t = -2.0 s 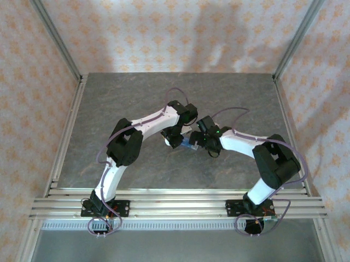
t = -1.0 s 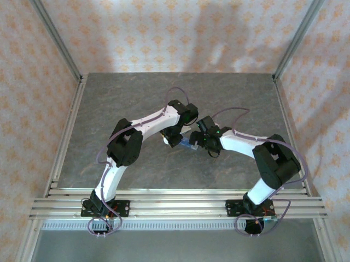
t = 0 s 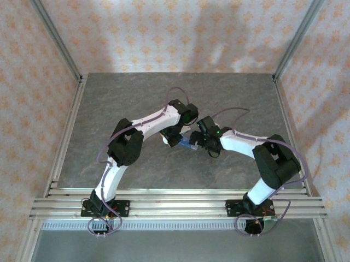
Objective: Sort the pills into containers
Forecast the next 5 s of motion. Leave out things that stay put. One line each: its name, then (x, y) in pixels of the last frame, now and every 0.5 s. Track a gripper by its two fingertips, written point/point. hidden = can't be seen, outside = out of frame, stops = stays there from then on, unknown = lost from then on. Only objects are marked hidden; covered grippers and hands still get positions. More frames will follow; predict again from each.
pill bottle with white neck: (170, 139) (170, 140) (170, 141) hidden hidden hidden hidden (173, 105) (173, 104) (173, 102) (174, 101)
robot's left gripper: (164, 138)/(169, 144) (165, 139)/(170, 145) (166, 141)/(171, 147) (166, 142)/(171, 148) (168, 143)/(173, 148) (168, 138)/(174, 143) (170, 128)/(177, 133) (171, 113)/(179, 118) (170, 97)/(176, 102) (174, 99)/(180, 104) (175, 100)/(180, 105)
robot's right gripper: (194, 141)/(211, 146) (194, 141)/(211, 146) (194, 141)/(211, 147) (194, 142)/(211, 147) (194, 141)/(211, 147) (194, 141)/(211, 146) (194, 141)/(211, 146) (202, 120)/(220, 127) (213, 130)/(227, 134) (213, 135)/(225, 137) (214, 137)/(223, 138)

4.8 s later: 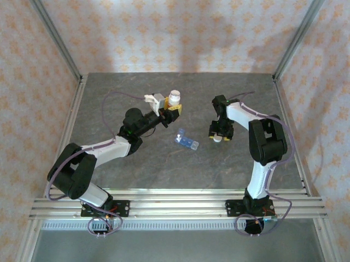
pill bottle with white neck: (173, 101) (174, 101) (174, 102) (176, 105) (179, 111) (185, 117) (186, 119) (186, 120) (187, 122) (187, 123) (187, 125)
white bottle cap: (218, 138) (218, 138) (217, 137) (211, 119) (205, 105) (199, 108) (196, 111) (193, 113) (192, 116) (191, 118) (190, 120)
robot's left gripper: (175, 100)/(180, 105) (175, 100)/(181, 105) (175, 100)/(181, 106) (177, 104)/(183, 109) (180, 109)/(185, 115) (185, 115)/(190, 121) (186, 116)/(191, 122) (187, 116)/(191, 123) (187, 118)/(191, 125) (189, 119)/(192, 126) (188, 122)/(192, 128)
robot's right gripper: (213, 137)/(224, 139) (214, 137)/(222, 138) (215, 138)/(221, 139) (209, 116)/(215, 117) (202, 104)/(208, 105) (196, 107)/(202, 108) (193, 110)/(199, 110) (191, 114)/(197, 114) (191, 116)/(196, 116) (189, 118)/(195, 118) (188, 120)/(194, 120)

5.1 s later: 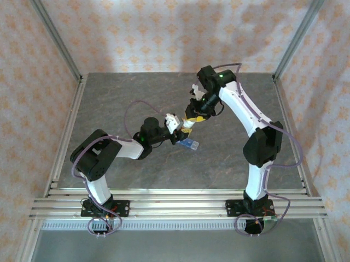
pill bottle with white neck: (186, 125) (187, 123) (187, 121) (188, 120) (191, 116) stops
white bottle cap: (190, 120) (190, 118) (191, 116) (191, 114) (193, 110) (194, 108) stops
robot's left gripper: (188, 122)/(191, 129) (188, 119)/(192, 126) (188, 118)/(192, 125) (189, 117)/(193, 124) (195, 114)/(198, 120) (196, 114)/(198, 121) (195, 114)/(197, 120) stops
robot's right gripper: (188, 120)/(194, 121) (184, 117)/(194, 119) (180, 100)/(193, 104) (192, 97)/(204, 98) (195, 103)/(207, 101) (190, 107)/(201, 104) (190, 107)/(197, 106) (189, 106)/(196, 105) (190, 105)/(196, 106) (189, 105)/(198, 106) (188, 91)/(203, 93)

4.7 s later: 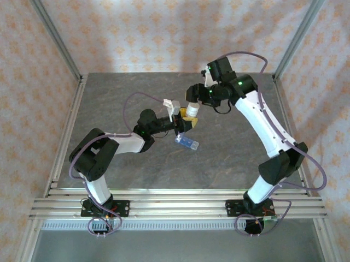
robot's right gripper: (188, 98)/(200, 101) (190, 95)/(204, 94) (189, 106)/(201, 104) (190, 107)/(196, 106) (189, 107)/(195, 107) (187, 104)/(195, 106) (185, 92)/(200, 93) (189, 102)/(202, 98) (189, 108)/(199, 105) (189, 107)/(195, 106) (187, 107)/(197, 108)

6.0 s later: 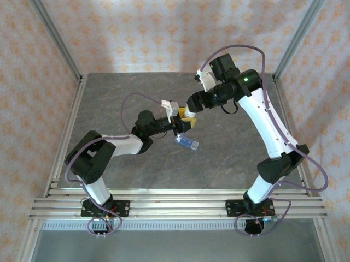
robot's right gripper: (190, 107)/(203, 103) (188, 107)/(199, 103) (189, 107)/(195, 105) (189, 107)/(196, 107) (184, 100)/(197, 101) (189, 97)/(203, 93) (190, 106)/(202, 101) (189, 106)/(199, 102) (189, 106)/(195, 104) (187, 106)/(196, 106) (187, 88)/(208, 90)

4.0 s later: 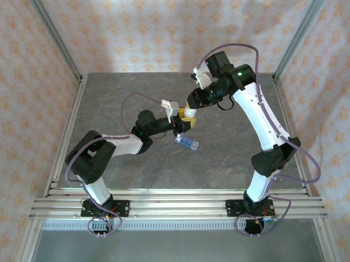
robot's right gripper: (189, 106)/(195, 104) (187, 106)/(196, 106) (188, 88)/(208, 90) (192, 90)/(209, 91) (188, 103)/(202, 100) (187, 104)/(198, 101) (188, 104)/(194, 103) (186, 104)/(196, 104) (185, 92)/(200, 90) (188, 107)/(200, 100) (188, 107)/(199, 102)

